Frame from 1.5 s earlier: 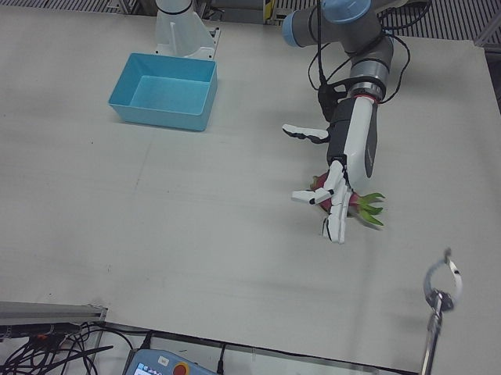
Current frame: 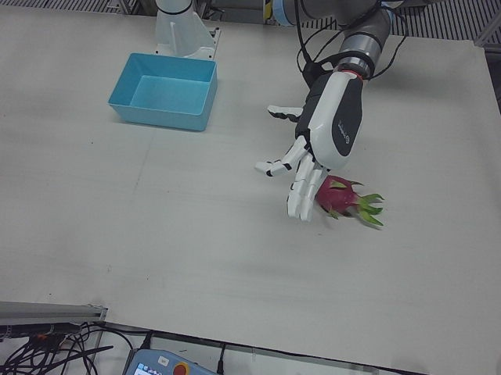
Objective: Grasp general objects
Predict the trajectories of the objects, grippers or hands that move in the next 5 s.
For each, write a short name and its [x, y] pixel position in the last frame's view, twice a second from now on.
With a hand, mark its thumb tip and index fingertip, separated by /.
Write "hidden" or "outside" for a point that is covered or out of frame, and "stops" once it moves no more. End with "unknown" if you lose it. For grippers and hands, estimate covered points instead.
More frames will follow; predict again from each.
five-fingered robot hand: [268, 109]/[256, 166] [291, 129]/[267, 178] [313, 147]/[278, 189] [335, 157]/[296, 191] [339, 165]/[302, 198] [342, 172]/[308, 205] [346, 179]/[314, 212] [347, 181]/[316, 214] [349, 183]/[317, 216] [348, 183]/[319, 216] [346, 183]/[321, 216]

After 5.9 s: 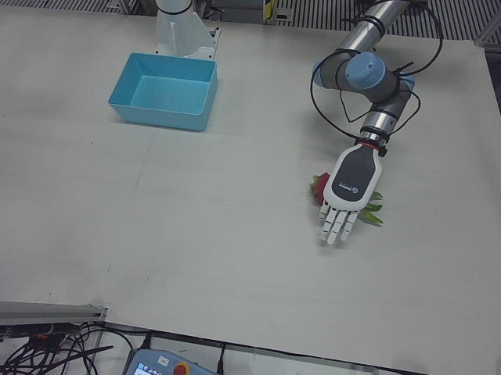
red dragon fruit: [343, 197] [343, 197] [344, 198] [343, 196] [343, 195] [343, 194] [342, 194] [340, 194] [338, 194] [341, 191] [349, 185]
five-fingered robot hand: [347, 184]/[323, 219] [348, 185]/[324, 218] [350, 187]/[326, 218] [350, 187]/[327, 217] [351, 187]/[327, 217] [352, 186]/[328, 218] [353, 185]/[330, 219] [350, 186]/[328, 217] [347, 186]/[326, 215] [350, 184]/[330, 211] [360, 180]/[339, 206]

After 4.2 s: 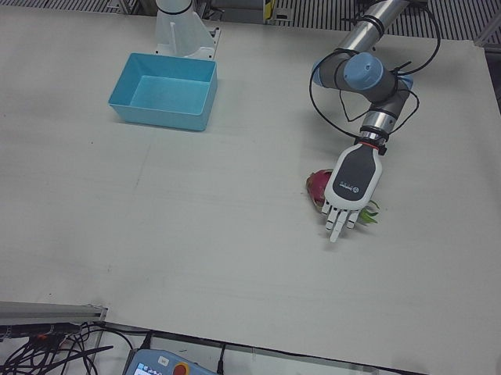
red dragon fruit: [337, 194] [345, 188] [352, 183] [359, 156] [289, 101] [192, 38] [160, 29] [127, 19] [112, 10] [103, 3] [137, 39]
five-fingered robot hand: [345, 187]/[325, 213] [355, 182]/[334, 208] [364, 178]/[343, 204] [377, 154]/[350, 180] [304, 99]/[272, 119] [200, 36]/[164, 48] [166, 25]/[128, 39] [131, 15]/[93, 31] [115, 8]/[76, 23] [107, 3]/[67, 15] [101, 5]/[57, 11]

